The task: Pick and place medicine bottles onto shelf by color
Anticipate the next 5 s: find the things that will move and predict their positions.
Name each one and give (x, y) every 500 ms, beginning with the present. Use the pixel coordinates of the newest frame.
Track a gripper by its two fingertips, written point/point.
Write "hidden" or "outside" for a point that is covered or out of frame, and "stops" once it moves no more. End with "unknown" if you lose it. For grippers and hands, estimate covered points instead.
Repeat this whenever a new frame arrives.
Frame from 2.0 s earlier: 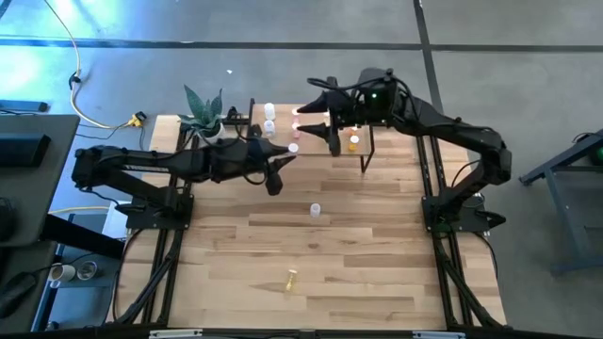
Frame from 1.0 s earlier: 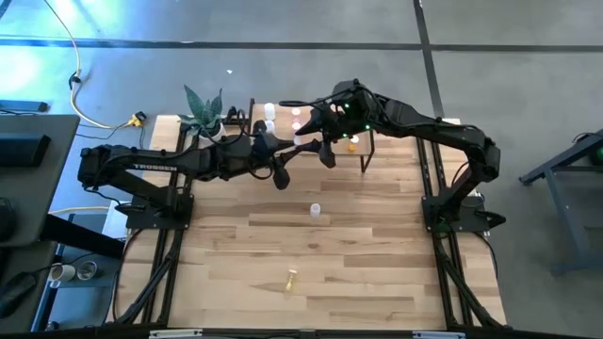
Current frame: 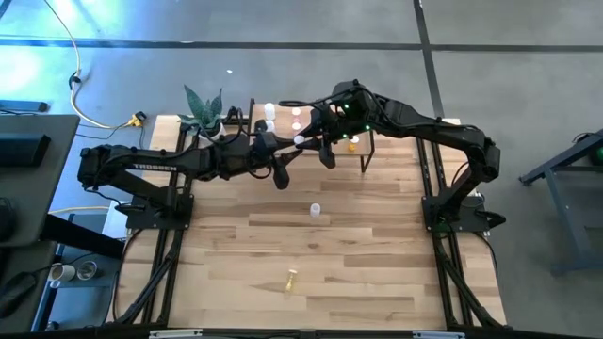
pink medicine bottle with white cap: (299, 144) (300, 142) (313, 121) (308, 128) (299, 142) stops
robot's left gripper: (300, 142)/(303, 150) (293, 138)/(299, 152) (278, 131)/(284, 145) stops
robot's right gripper: (297, 146)/(296, 139) (297, 144)/(297, 137) (309, 123)/(310, 117) (304, 129)/(305, 124) (295, 142)/(296, 136) (291, 143)/(293, 138) (290, 140)/(292, 135) (290, 147)/(292, 142) (296, 144)/(298, 138) stops

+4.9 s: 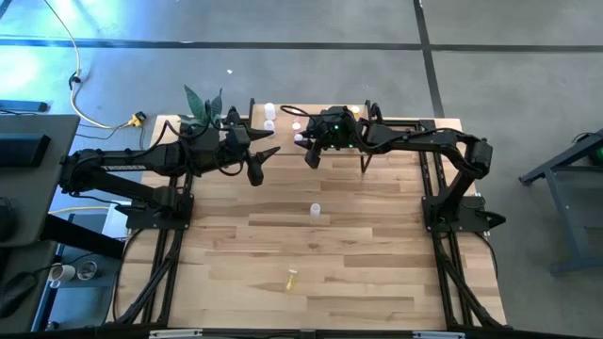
robot's left gripper: (274, 133)/(280, 147) (274, 133)/(280, 147) (274, 133)/(280, 147) (274, 133)/(280, 147) (274, 133)/(280, 147) (274, 133)/(280, 147) (271, 130)/(278, 144) (264, 122)/(273, 134) stops
robot's right gripper: (294, 143)/(296, 137) (294, 145)/(296, 139) (294, 145)/(296, 139) (294, 144)/(297, 135) (293, 142)/(296, 133) (295, 136)/(299, 127) (307, 142)/(309, 138) (305, 145)/(305, 145) stops

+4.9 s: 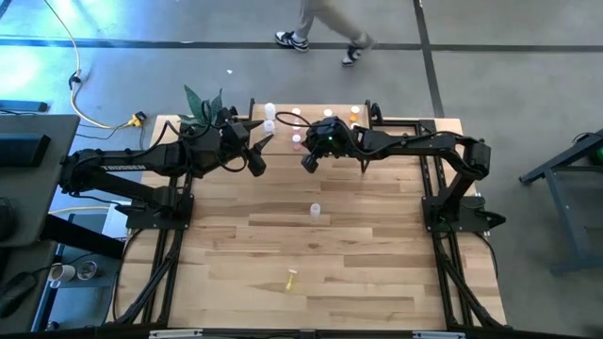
robot's left gripper: (264, 122)/(273, 134) (265, 133)/(273, 146) (269, 152)/(276, 165) (254, 153)/(260, 167) (237, 153)/(241, 167) (230, 158)/(234, 172) stops
robot's right gripper: (302, 143)/(302, 143) (311, 143)/(311, 143) (328, 158)/(328, 158) (325, 191)/(325, 191) (303, 207)/(303, 207) (300, 241)/(300, 241) (300, 267)/(301, 267) (286, 270)/(294, 268) (283, 281)/(291, 280) (288, 280)/(296, 280) (285, 284)/(293, 286)

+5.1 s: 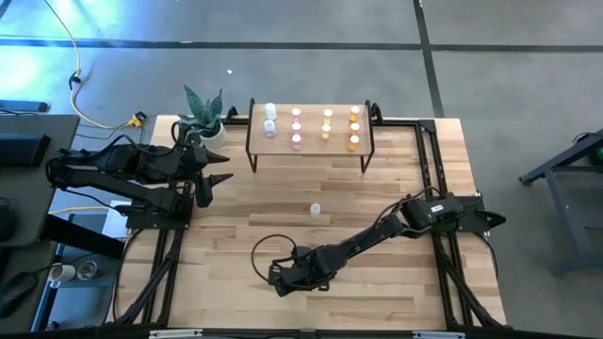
yellow medicine bottle with white cap: hidden hidden hidden hidden (255, 249) (243, 229) (240, 199) (241, 178) (242, 165) (243, 160) (244, 158)
robot's left gripper: (230, 161)/(233, 175) (230, 160)/(233, 175) (230, 162)/(233, 176) (232, 182)/(231, 196) (231, 193)/(228, 206) (230, 199)/(225, 213) (231, 191)/(225, 205) (238, 168)/(234, 184) (250, 158)/(248, 174) (250, 156)/(250, 166) (251, 156)/(251, 164)
robot's right gripper: (285, 283)/(294, 284) (288, 283)/(296, 284) (292, 285)/(297, 285) (285, 287)/(290, 286) (260, 262)/(264, 260) (240, 234)/(244, 231) (239, 203)/(242, 198) (242, 184)/(244, 178) (243, 173)/(244, 167) (243, 169)/(245, 163) (245, 167)/(246, 161)

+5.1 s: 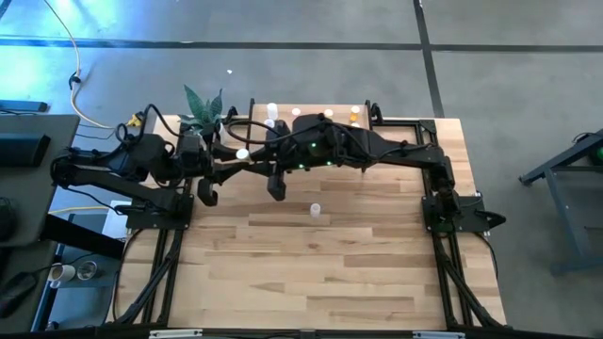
yellow medicine bottle with white cap: (244, 158) (246, 158) (249, 156) (261, 154) (273, 152) (281, 150) (286, 147) (286, 147) (286, 147) (287, 141) (291, 129)
robot's left gripper: (252, 156)/(252, 164) (255, 157)/(255, 163) (254, 153)/(255, 159) (255, 147)/(257, 153) (273, 149)/(275, 155) (286, 148)/(288, 153) (288, 144)/(290, 150) (288, 144)/(290, 149) (287, 143)/(290, 150) (284, 141)/(289, 154) (272, 128)/(278, 140)
robot's right gripper: (245, 167)/(246, 160) (248, 167)/(249, 161) (253, 166)/(255, 153) (271, 150)/(274, 132) (275, 145)/(275, 128) (283, 152)/(283, 136) (283, 152)/(283, 138) (283, 150)/(283, 140) (283, 148)/(284, 141) (284, 144)/(285, 136) (286, 133)/(288, 126)

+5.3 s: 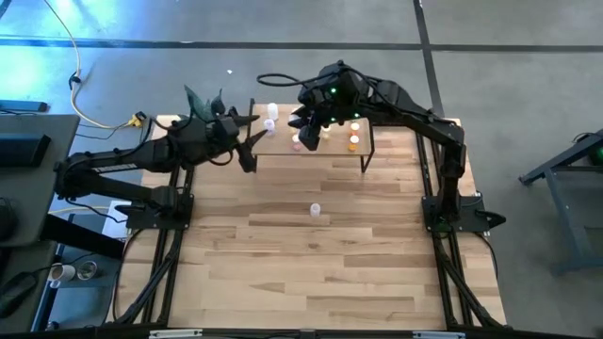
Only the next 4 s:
yellow medicine bottle with white cap: (294, 122) (316, 117) (337, 111) (328, 130) (324, 141) stops
robot's left gripper: (261, 118)/(268, 130) (254, 109)/(262, 121) stops
robot's right gripper: (290, 124)/(292, 118) (309, 109)/(311, 101) (336, 111)/(337, 104) (323, 134)/(324, 128) (320, 143)/(322, 138) stops

